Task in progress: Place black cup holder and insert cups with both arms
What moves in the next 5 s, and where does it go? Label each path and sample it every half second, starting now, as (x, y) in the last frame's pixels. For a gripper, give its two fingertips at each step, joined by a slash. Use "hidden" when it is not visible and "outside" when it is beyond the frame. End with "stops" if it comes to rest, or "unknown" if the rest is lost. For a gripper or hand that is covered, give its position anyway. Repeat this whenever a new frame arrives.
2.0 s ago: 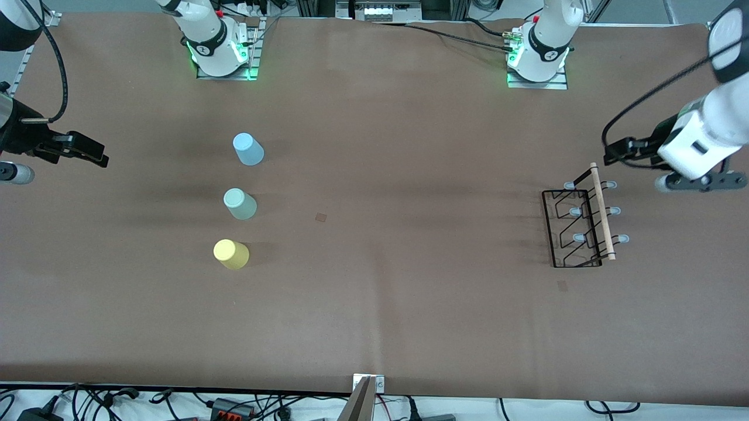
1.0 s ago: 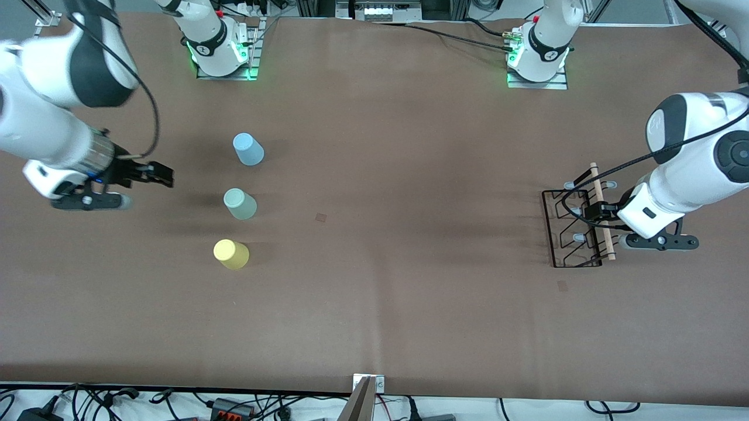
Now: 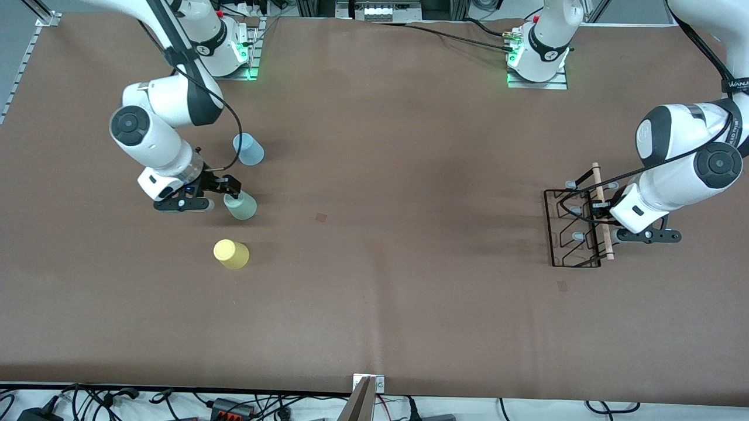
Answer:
black wire cup holder with wooden handle: (582, 221) (580, 225) (551, 224) (468, 212) (405, 202) (392, 199) stops
pale green cup: (240, 203) (240, 203) (240, 203) (240, 203) (240, 203) (238, 205) (222, 200) (248, 185) (293, 167) (339, 149) (363, 152)
robot's left gripper: (597, 216)/(604, 216) (602, 219)/(609, 219) (562, 214)/(569, 215) (456, 193)/(463, 194) (405, 188)/(411, 189) (388, 188)/(394, 189) (385, 189)/(397, 190) (390, 196)/(426, 199) (461, 197)/(503, 201) (552, 200)/(599, 208) (617, 188)/(666, 193)
robot's right gripper: (202, 197)/(234, 196) (208, 197)/(239, 197) (220, 197)/(250, 196) (221, 196)/(251, 195) (227, 197)/(247, 196) (227, 197)/(247, 196) (209, 191)/(230, 190) (187, 167)/(212, 168) (263, 138)/(287, 144) (330, 130)/(352, 137) (354, 136)/(376, 143)

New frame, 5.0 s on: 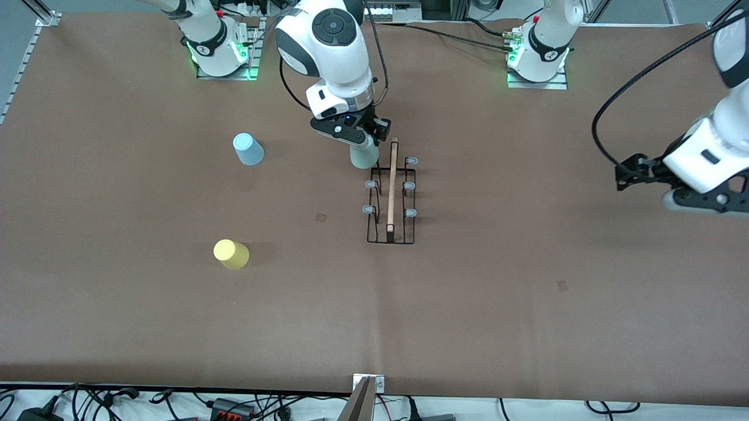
pale green cup: (364, 152) (370, 157) (370, 167) stops
yellow cup: (232, 254) (232, 254) (232, 254) (232, 254) (232, 254) (232, 254) (232, 254) (232, 256) (233, 234) (305, 205) (356, 203)
robot's left gripper: (618, 187)/(668, 191) (636, 163)/(686, 164) (631, 156)/(680, 158) (628, 156)/(676, 158) stops
robot's right gripper: (355, 136)/(376, 143) (363, 141)/(383, 147) (358, 143)/(389, 152) (277, 171)/(314, 177) (191, 227)/(227, 226) (209, 248)/(241, 246) (212, 250)/(244, 248) (216, 252)/(237, 251) (211, 231)/(236, 230) (287, 193)/(312, 198) (340, 190)/(364, 195)

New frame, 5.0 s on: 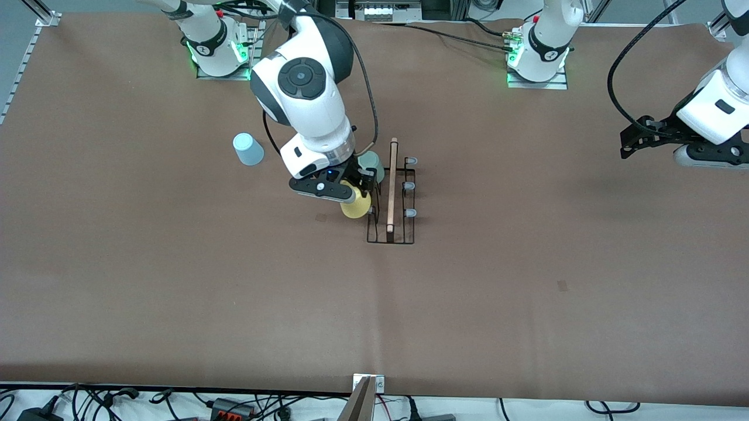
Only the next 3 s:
yellow cup: (355, 202) (366, 208) (369, 214) stops
robot's right gripper: (339, 189)/(363, 194) (352, 197)/(376, 201) (352, 202)/(380, 206) (323, 209)/(359, 217) (148, 199)/(190, 208) (28, 164)/(68, 177) (33, 154)/(74, 166)

